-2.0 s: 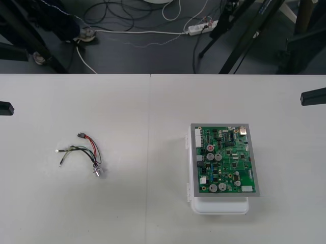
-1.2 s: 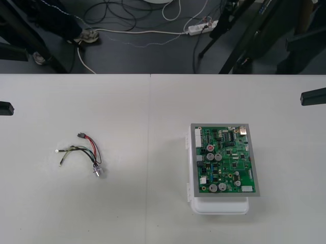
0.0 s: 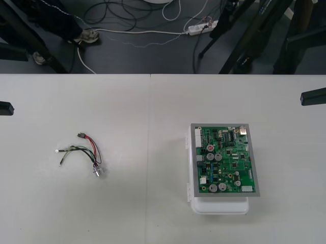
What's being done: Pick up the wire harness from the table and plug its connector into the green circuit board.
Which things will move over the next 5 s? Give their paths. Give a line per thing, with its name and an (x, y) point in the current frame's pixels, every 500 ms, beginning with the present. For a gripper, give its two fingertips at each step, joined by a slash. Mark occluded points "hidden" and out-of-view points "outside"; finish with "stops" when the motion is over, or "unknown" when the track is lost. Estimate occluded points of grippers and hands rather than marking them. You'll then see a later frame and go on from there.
left gripper: (27, 55)/(13, 109) (28, 60)/(14, 112) (32, 70)/(18, 120) (33, 101)/(22, 148) (46, 128)/(48, 169) (46, 141)/(62, 172) (38, 151)/(59, 170) (21, 158)/(46, 173) (28, 155)/(57, 166) (41, 147)/(71, 152) (60, 153)/(89, 157)
right gripper: (287, 44)/(302, 99) (287, 44)/(302, 99) (287, 44)/(302, 99) (285, 55)/(303, 107) (295, 68)/(314, 118) (315, 82)/(325, 136) (322, 88)/(325, 146) (315, 90)/(325, 151) (310, 89)/(325, 151) stops

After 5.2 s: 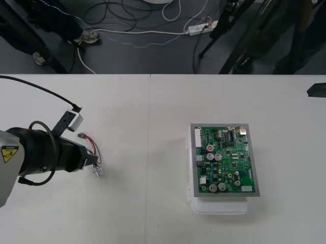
left gripper: (67, 155)/(97, 160) (78, 163)/(105, 167) (82, 172)/(108, 177) (83, 176)/(108, 182) (84, 175)/(109, 181) (85, 174)/(110, 179) (86, 172)/(111, 177) (87, 170)/(112, 175) (89, 171)/(110, 175) (92, 170)/(107, 173) (94, 168)/(102, 170)

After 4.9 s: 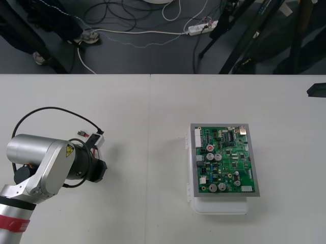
wire harness: (85, 152) (81, 141) (77, 117) (64, 93) (55, 64) (67, 56) (82, 70) (95, 87) (108, 105) (110, 109) (111, 110)
left gripper: (95, 170)/(103, 172) (89, 160)/(97, 162) (82, 139)/(90, 141) (63, 117)/(72, 120) (54, 89)/(48, 96) (60, 87)/(32, 97) (71, 103)/(32, 115) (84, 123)/(37, 136) (96, 143)/(41, 157) (96, 150)/(35, 163) (96, 154)/(29, 167)
right gripper: (308, 90)/(325, 152) (308, 90)/(325, 152) (308, 90)/(325, 152) (308, 90)/(325, 152) (308, 90)/(325, 153) (305, 92)/(325, 158) (299, 84)/(320, 150) (292, 73)/(313, 138) (284, 62)/(306, 126) (280, 65)/(304, 125) (278, 67)/(303, 125)

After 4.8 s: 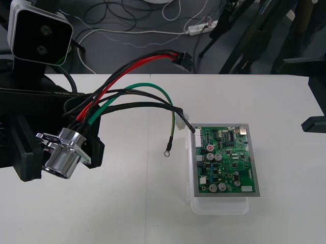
wire harness: (112, 111) (111, 109) (111, 108) (111, 109) (111, 109) (103, 108) (103, 109) (107, 109) (109, 109) stops
left gripper: (97, 154)/(31, 167) (96, 155)/(26, 166) (96, 155)/(27, 167) (96, 155)/(27, 168) (95, 155)/(27, 168) (87, 156)/(12, 168) (87, 156)/(12, 169) (90, 157)/(16, 170) (93, 158)/(20, 170) stops
right gripper: (278, 67)/(303, 125) (279, 67)/(304, 125) (259, 69)/(294, 106) (229, 51)/(274, 82) (212, 51)/(263, 67) (187, 40)/(244, 57) (172, 40)/(238, 54) (157, 42)/(231, 54) (150, 41)/(229, 51) (162, 41)/(213, 47) (181, 40)/(194, 44)

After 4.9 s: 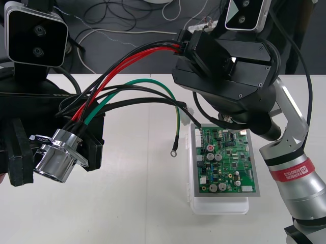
wire harness: (110, 108) (109, 110) (116, 93) (128, 88) (152, 94) (176, 95) (188, 89) (199, 93) (201, 96) (198, 94) (194, 90)
left gripper: (94, 158)/(21, 170) (99, 157)/(13, 172) (114, 129)/(4, 158) (106, 104)/(4, 130) (90, 90)/(19, 106) (80, 89)/(36, 103) (76, 78)/(42, 93) (94, 63)/(70, 84) (122, 47)/(105, 82) (143, 31)/(131, 79) (162, 19)/(153, 75)
right gripper: (181, 40)/(194, 44) (182, 40)/(194, 43) (183, 39)/(194, 42) (193, 44)/(203, 47) (205, 53)/(214, 58) (211, 54)/(217, 59) (215, 46)/(219, 53) (219, 51)/(221, 61) (218, 56)/(218, 68) (215, 53)/(213, 67) (211, 45)/(208, 60)

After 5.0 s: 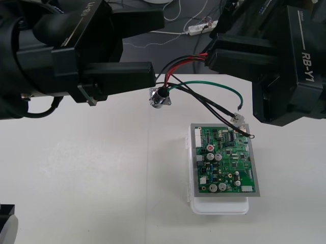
wire harness: (194, 90) (188, 93) (187, 93) (186, 94) (187, 93) (187, 93) (186, 92) (186, 92) (181, 93) (170, 95) (160, 97)
left gripper: (162, 19)/(153, 75) (182, 19)/(173, 83) (188, 30)/(176, 96) (191, 41)/(176, 107) (193, 40)/(181, 93) (196, 40)/(187, 80) (195, 45)/(191, 66) (194, 49)/(192, 60) (186, 54)/(184, 62) (172, 61)/(171, 67) (158, 68)/(157, 73)
right gripper: (211, 45)/(208, 60) (205, 49)/(203, 63) (205, 49)/(202, 64) (205, 49)/(202, 64) (205, 49)/(202, 64) (205, 49)/(202, 64) (204, 49)/(201, 63) (204, 47)/(200, 62) (205, 52)/(203, 77) (207, 63)/(210, 102) (210, 73)/(216, 128)

